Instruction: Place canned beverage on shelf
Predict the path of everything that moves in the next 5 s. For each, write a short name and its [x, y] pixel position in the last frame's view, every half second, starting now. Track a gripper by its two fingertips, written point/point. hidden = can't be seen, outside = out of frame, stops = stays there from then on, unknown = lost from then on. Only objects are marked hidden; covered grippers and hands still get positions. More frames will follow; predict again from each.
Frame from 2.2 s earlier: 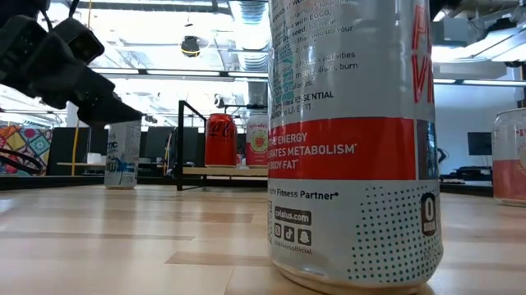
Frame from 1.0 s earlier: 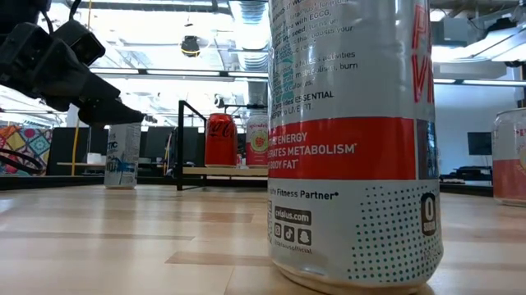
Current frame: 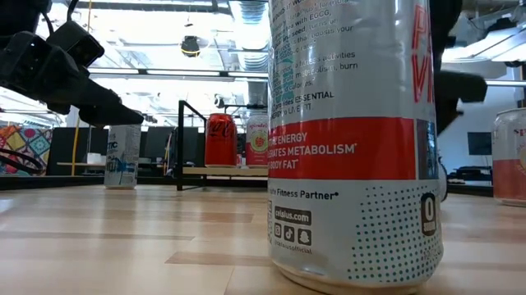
robot's left gripper: [143, 115]/[119, 101] [142, 117]/[118, 102] [142, 117]/[118, 102] [141, 119]/[117, 105] [142, 117]/[118, 102] [143, 116]/[119, 100] [143, 116]/[119, 101] [143, 116]/[119, 101] [143, 116]/[119, 101] [140, 120]/[116, 107] [137, 128]/[112, 116]
robot's right gripper: [396, 183]/[376, 168] [406, 221]/[380, 201] [397, 140]/[371, 124] [387, 110]/[355, 102] [365, 121]/[336, 111] [366, 130]/[338, 121] [361, 135]/[324, 117] [355, 131]/[320, 109] [335, 138]/[326, 118] [321, 166]/[319, 151] [328, 180]/[325, 170]

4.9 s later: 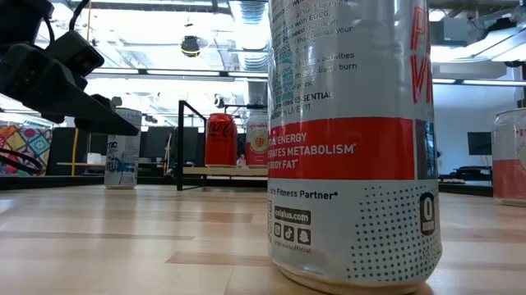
white and peach Celsius can: hidden [283, 144] [283, 144] [283, 144] hidden hidden hidden hidden hidden [293, 83] [279, 81]
robot's left gripper: [137, 128]/[112, 116] [139, 124]/[115, 107] [160, 116]/[131, 103] [192, 129]/[161, 128] [198, 135]/[168, 132] [193, 144]/[160, 144] [193, 142]/[159, 144] [215, 99]/[185, 77] [259, 82]/[245, 38] [251, 118]/[248, 97] [257, 107]/[245, 75]
robot's right gripper: [327, 180]/[325, 169] [342, 146]/[336, 137] [357, 158]/[354, 150] [348, 173]/[341, 168] [347, 212]/[333, 204] [369, 126]/[353, 125] [404, 138]/[367, 132] [378, 81]/[346, 66] [338, 53]/[312, 29] [334, 75]/[306, 52] [298, 69]/[271, 43]

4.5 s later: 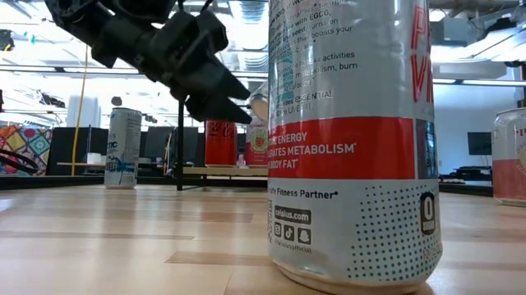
white and peach Celsius can: [293, 83] [279, 81] [266, 80] [253, 79] [258, 71] [257, 59] [256, 58] [257, 55] [259, 51] [270, 56] [288, 62]
robot's left gripper: [251, 118]/[248, 97] [257, 107]/[245, 75] [250, 108]/[241, 87] [251, 118]/[247, 104] [257, 107]/[253, 101] [261, 94]/[253, 91] [260, 96]/[252, 94] [262, 90]/[256, 88] [263, 89]/[257, 87] [264, 88]/[258, 86] [252, 107]/[248, 107]
robot's right gripper: [334, 75]/[306, 52] [298, 69]/[271, 43] [292, 69]/[266, 44] [301, 67]/[275, 27] [343, 31]/[339, 32] outside/[301, 8] outside/[289, 15] outside/[284, 18] [275, 5]/[275, 28] [279, 13]/[279, 28] [324, 33]/[323, 43]

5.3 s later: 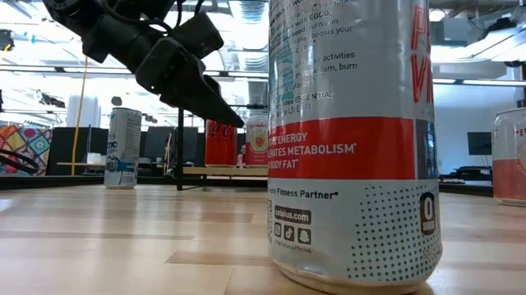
robot's left gripper: [243, 123]/[234, 121] [243, 123]/[235, 118] [242, 124]/[235, 118] [242, 124]/[236, 119] [242, 124]/[235, 119] [240, 127]/[232, 124] [237, 131]/[226, 129] [221, 108]/[198, 97] [191, 87]/[162, 71] [182, 92]/[153, 78] [182, 92]/[153, 78]
robot's right gripper: [340, 62]/[338, 67] [339, 106]/[337, 107] [338, 116]/[334, 117] [337, 110]/[335, 116] [338, 110]/[335, 117] [331, 81]/[329, 88] [340, 99]/[339, 99] [346, 145]/[346, 145] [341, 146]/[341, 146] [342, 147]/[342, 147] [345, 148]/[345, 148]

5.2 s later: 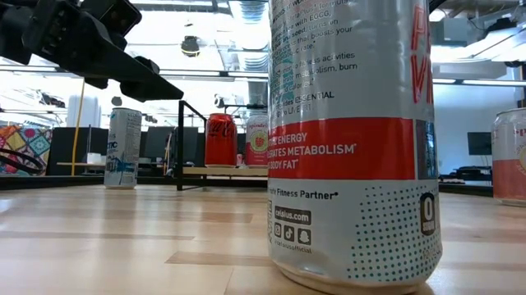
robot's left gripper: [182, 92]/[153, 78] [180, 96]/[151, 82] [181, 96]/[151, 82] [180, 96]/[151, 82] [179, 100]/[149, 87] stops
robot's right gripper: [341, 149]/[341, 149] [333, 144]/[333, 144] [329, 142]/[330, 141] [327, 140]/[328, 139] [343, 149]/[343, 149] [343, 144]/[343, 144] [342, 145]/[342, 145] [306, 114]/[306, 114] [295, 122]/[296, 121] [300, 124]/[300, 124] [300, 123]/[300, 123]

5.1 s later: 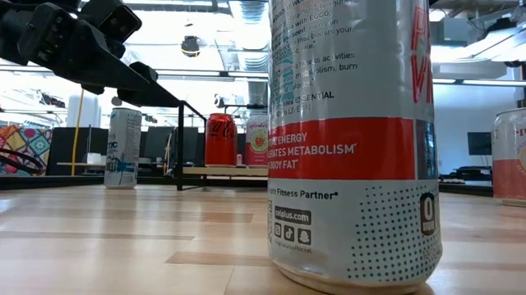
robot's left gripper: [178, 101]/[148, 88] [178, 101]/[148, 87] [175, 103]/[141, 88] [174, 106]/[139, 93] [173, 106]/[138, 94] [173, 106]/[138, 93] [186, 73]/[152, 45] [203, 30]/outside [219, 36]/outside [257, 34]/outside [257, 25]/outside
robot's right gripper: [300, 122]/[300, 122] [267, 103]/[267, 103] [246, 120]/[246, 120] [253, 126]/[253, 126] [256, 127]/[256, 127] [256, 126]/[256, 126] [281, 62]/[282, 62] [335, 42]/[336, 42] [360, 43]/[360, 44] [360, 31]/[360, 32] outside

